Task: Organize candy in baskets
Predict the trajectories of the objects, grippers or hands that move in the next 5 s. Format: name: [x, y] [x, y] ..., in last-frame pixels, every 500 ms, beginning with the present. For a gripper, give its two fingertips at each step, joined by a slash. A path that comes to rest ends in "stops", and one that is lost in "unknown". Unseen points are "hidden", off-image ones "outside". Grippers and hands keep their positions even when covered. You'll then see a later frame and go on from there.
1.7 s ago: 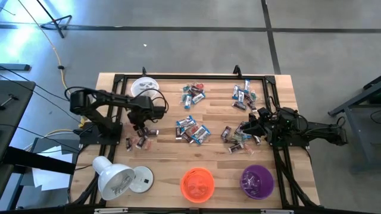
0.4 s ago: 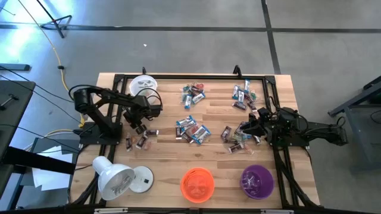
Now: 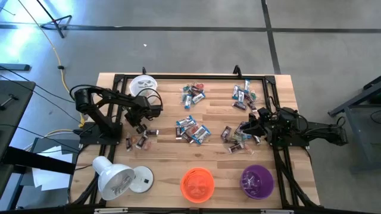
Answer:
green candy in clear wrapper: [143, 133] [145, 130] [147, 125] [146, 113] [145, 100] [144, 90] [144, 92] hidden hidden [144, 93] [144, 93]
robot's left gripper: [130, 121]/[131, 122] [135, 123]/[135, 123] [143, 122]/[143, 122] [148, 99]/[148, 99] [143, 83]/[144, 83] [141, 81]/[144, 82] [140, 81]/[144, 82] [142, 85]/[146, 86] [149, 110]/[153, 111] [145, 128]/[150, 128] [141, 136]/[145, 135]

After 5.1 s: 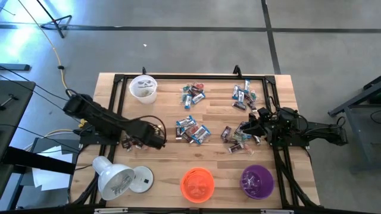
red candy in clear wrapper: [134, 140] hidden hidden hidden hidden hidden hidden [139, 81] [140, 80] [142, 82] [146, 93]
robot's left gripper: [138, 137]/[143, 135] [130, 139]/[135, 137] [132, 141]/[136, 139] [137, 139]/[139, 139] [142, 138]/[142, 138] [140, 122]/[140, 122] [134, 93]/[134, 93] [133, 74]/[133, 74] [135, 73]/[135, 73] [135, 75]/[138, 75] [139, 80]/[144, 81]

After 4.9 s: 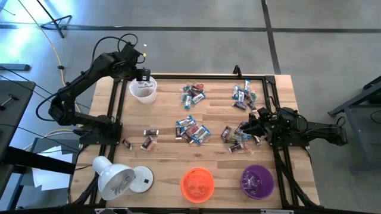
robot's left gripper: [137, 78]/[142, 78] [143, 106]/[147, 109] [148, 125]/[152, 129] [149, 143]/[152, 147] [150, 143]/[153, 147] [151, 146]/[154, 150] [152, 147]/[154, 150] [153, 148]/[153, 149] [158, 148]/[158, 148] [158, 126]/[158, 127] [150, 90]/[150, 91]

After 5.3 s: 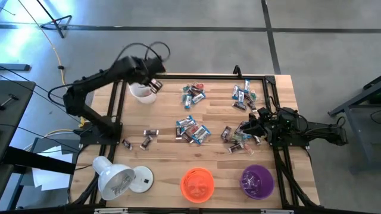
robot's left gripper: [146, 77]/[146, 77] [140, 74]/[141, 76] [140, 79]/[143, 81] [146, 89]/[149, 92] [149, 111]/[152, 114] [151, 125]/[153, 128] [150, 126]/[151, 129] [151, 124]/[152, 128] [151, 128]/[152, 131] [151, 127]/[154, 131] [150, 127]/[154, 134]

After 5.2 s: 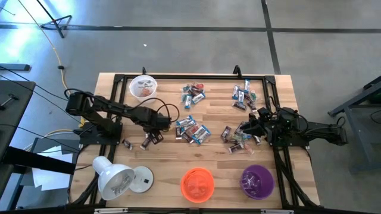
brown mini chocolate bar: [151, 133] [151, 133] [151, 133] [151, 134] [158, 136] [179, 141] [189, 159] [195, 176] [198, 181] [199, 184] [200, 186]
robot's left gripper: [150, 127]/[155, 134] [153, 130]/[157, 136] [153, 132]/[157, 138] [155, 134]/[157, 136] [162, 137]/[163, 139] [184, 144]/[185, 146] [189, 168]/[189, 170] [196, 183]/[196, 185] [199, 183]/[200, 190] [173, 160]/[176, 167] [154, 143]/[157, 150]

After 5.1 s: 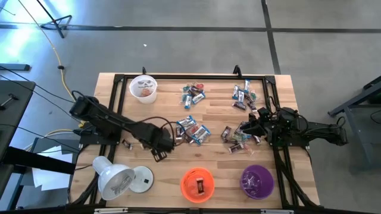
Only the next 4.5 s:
brown mini chocolate bar: [148, 144] hidden hidden hidden hidden [175, 149] [183, 160] [192, 173] [195, 179] [195, 180]
robot's left gripper: [154, 141]/[157, 148] [146, 140]/[150, 145] [147, 141]/[151, 146] [150, 145]/[151, 146] [159, 147]/[160, 149] [175, 150]/[175, 152] [190, 170]/[190, 171] [192, 174]/[192, 179] [189, 174]/[189, 179] [159, 142]/[162, 147]

